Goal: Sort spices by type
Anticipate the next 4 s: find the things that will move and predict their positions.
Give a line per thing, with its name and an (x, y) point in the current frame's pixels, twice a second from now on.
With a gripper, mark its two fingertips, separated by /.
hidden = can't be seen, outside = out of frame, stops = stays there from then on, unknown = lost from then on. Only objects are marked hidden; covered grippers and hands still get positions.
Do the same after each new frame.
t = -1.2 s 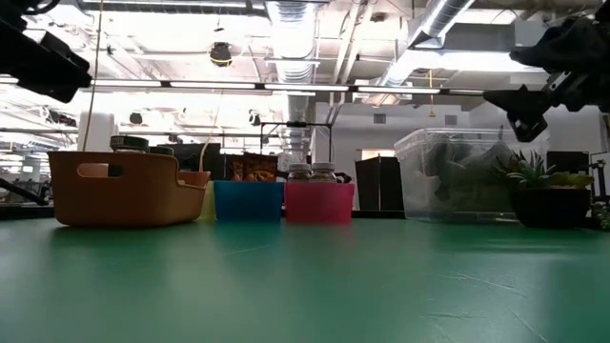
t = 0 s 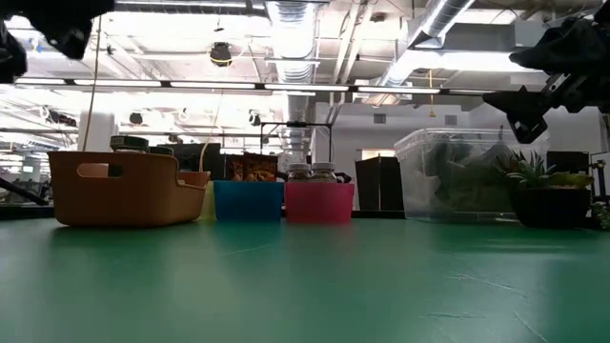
robot's left gripper: outside (132, 46)/(103, 22) (123, 79)/(95, 61) (133, 84)/(108, 67) stops

